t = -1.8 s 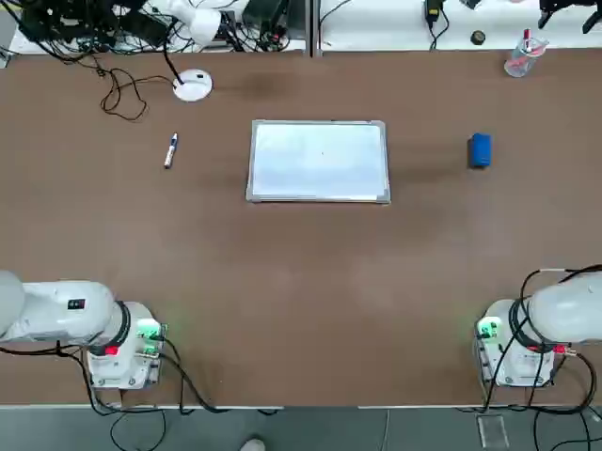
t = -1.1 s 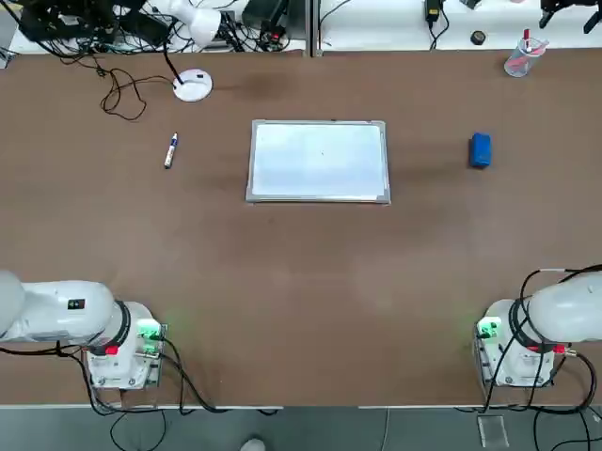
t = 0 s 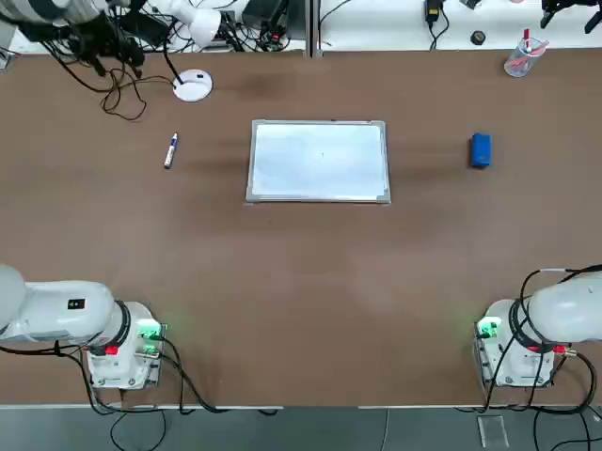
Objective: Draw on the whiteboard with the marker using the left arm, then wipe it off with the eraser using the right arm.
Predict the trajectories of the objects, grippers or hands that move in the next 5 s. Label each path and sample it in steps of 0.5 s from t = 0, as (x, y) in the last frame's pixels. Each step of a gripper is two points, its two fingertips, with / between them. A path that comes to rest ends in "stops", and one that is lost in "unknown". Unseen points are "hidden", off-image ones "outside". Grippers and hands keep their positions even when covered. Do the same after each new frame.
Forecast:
blue and white marker: (171, 150) (171, 150) (171, 150) (171, 150) (171, 150) (171, 150) (171, 150) (171, 150) (171, 150) (173, 148) (191, 127)
left gripper: (103, 74)/(140, 76) (117, 100)/(151, 102) (133, 123)/(165, 126) (141, 136)/(171, 138) (150, 149)/(177, 150) (153, 154)/(176, 154) (155, 158)/(174, 156) (160, 157)/(176, 156) (166, 155)/(176, 154) (168, 151)/(177, 151) (187, 130)/(196, 130)

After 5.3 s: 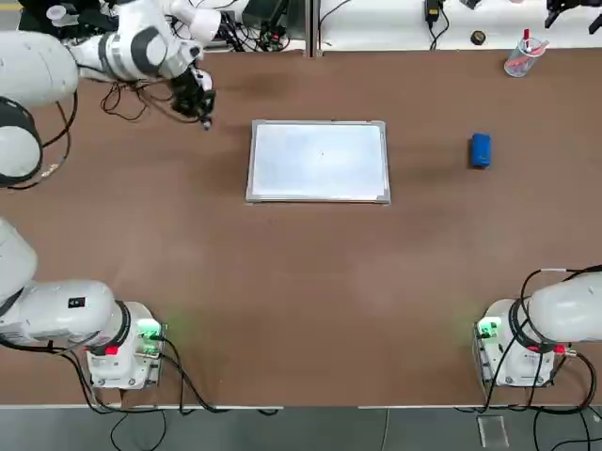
blue and white marker: (204, 111) (258, 107) (298, 114) (315, 122) (331, 131) (338, 137) (340, 141) (341, 145) stops
left gripper: (200, 115)/(210, 116) (255, 112)/(264, 108) (297, 116)/(305, 111) (314, 123)/(320, 119) (330, 131)/(335, 127) (337, 136)/(341, 132) (340, 140)/(343, 136) (341, 144)/(345, 140) stops

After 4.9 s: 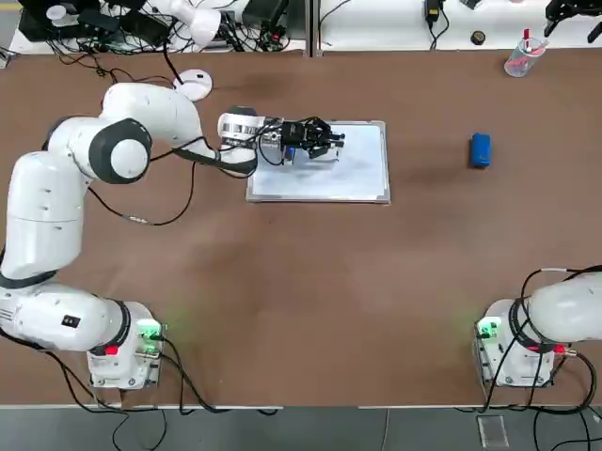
blue and white marker: (340, 148) (337, 146) (331, 146) (326, 149) (321, 149) (317, 144) (314, 131) (308, 112) (282, 98) (240, 96) (205, 104)
left gripper: (340, 147)/(343, 142) (337, 145)/(340, 140) (331, 145)/(335, 140) (326, 148)/(330, 144) (321, 148)/(325, 144) (317, 143)/(321, 139) (314, 131)/(317, 126) (308, 113)/(312, 108) (279, 101)/(287, 96) (237, 101)/(246, 97) (201, 108)/(211, 106)
right gripper: (546, 36)/(590, 41) (547, 36)/(591, 41) (547, 36)/(591, 42) (547, 37)/(591, 42) (547, 37)/(591, 42) (547, 38)/(591, 44) (547, 40)/(590, 46) (548, 44)/(591, 50) (539, 58)/(579, 65) (521, 82)/(559, 89) (506, 101)/(541, 107)

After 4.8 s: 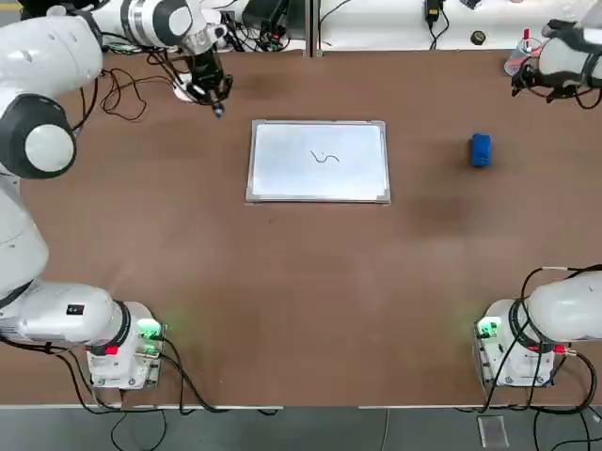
blue and white marker: (214, 100) (191, 110) (174, 122) (177, 138) (180, 143) stops
left gripper: (211, 103)/(221, 101) (187, 114)/(197, 113) (168, 127)/(178, 127) (172, 142)/(181, 142) (175, 147)/(184, 147) (177, 151)/(187, 151) (175, 153)/(188, 152) (172, 150)/(190, 150) (163, 126)/(189, 128) (145, 85)/(179, 87) (124, 53)/(162, 54)
right gripper: (514, 95)/(549, 101) (495, 109)/(529, 115) (479, 123)/(511, 128) (473, 134)/(502, 138) (472, 140)/(501, 143) (471, 145)/(499, 148) (470, 145)/(498, 148) (468, 147)/(497, 149) stops

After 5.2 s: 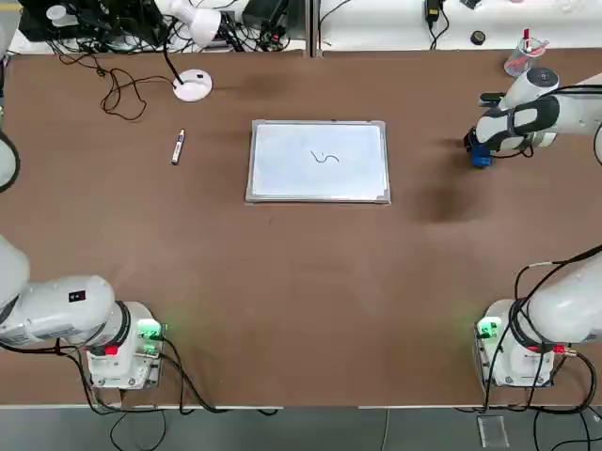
blue eraser: (481, 150) (481, 151) (481, 150) (463, 137) (416, 122) (375, 130) (362, 143) (349, 156) (341, 163) (327, 161) (310, 163)
left gripper: (116, 44)/(155, 45) (96, 41)/(137, 42) (75, 45)/(116, 44) (64, 49)/(105, 47) (64, 51)/(105, 49) (65, 52)/(107, 50) stops
right gripper: (468, 151)/(496, 152) (470, 151)/(494, 152) (470, 149)/(491, 149) (452, 135)/(474, 135) (405, 120)/(427, 121) (364, 128)/(386, 129) (351, 141)/(373, 142) (338, 154)/(360, 155) (331, 161)/(353, 163) (317, 159)/(339, 161) (300, 161)/(322, 163)

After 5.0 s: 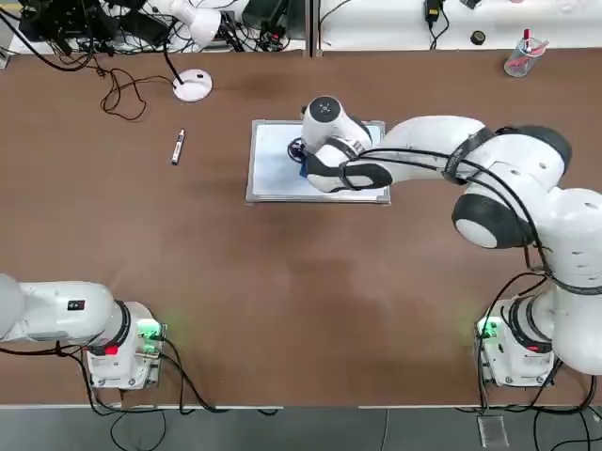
blue eraser: (310, 163) (309, 157) (307, 151) (332, 133) (348, 138) (347, 151) (340, 152) (329, 155) (314, 160) (300, 163) (297, 164)
right gripper: (300, 161)/(322, 163) (298, 155)/(320, 157) (297, 149)/(319, 151) (321, 131)/(343, 133) (337, 136)/(359, 138) (337, 149)/(358, 151) (330, 150)/(351, 152) (319, 153)/(340, 155) (304, 158)/(325, 160) (290, 162)/(311, 164) (287, 163)/(309, 165)

